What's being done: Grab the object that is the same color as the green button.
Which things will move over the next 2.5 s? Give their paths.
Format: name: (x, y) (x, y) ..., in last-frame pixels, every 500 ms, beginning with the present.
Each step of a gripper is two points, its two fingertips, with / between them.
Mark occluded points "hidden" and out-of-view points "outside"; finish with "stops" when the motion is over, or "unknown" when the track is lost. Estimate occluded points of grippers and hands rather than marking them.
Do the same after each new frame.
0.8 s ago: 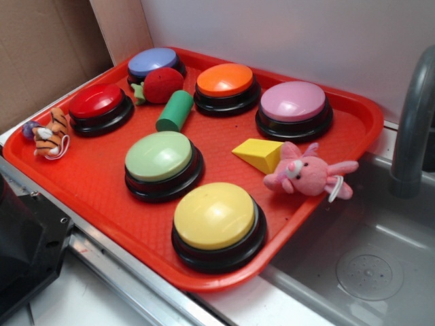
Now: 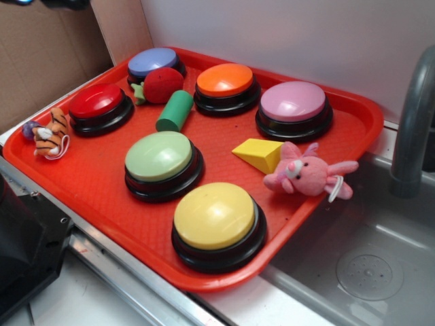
green cylinder block: (175, 112) (175, 112) (175, 112) (173, 109) (163, 96) (154, 83)
robot's right gripper: (31, 5)/(72, 9) (96, 52)/(148, 50) (129, 88)/(178, 86) (148, 114)/(195, 114) (152, 126)/(192, 124) (145, 109)/(180, 111)

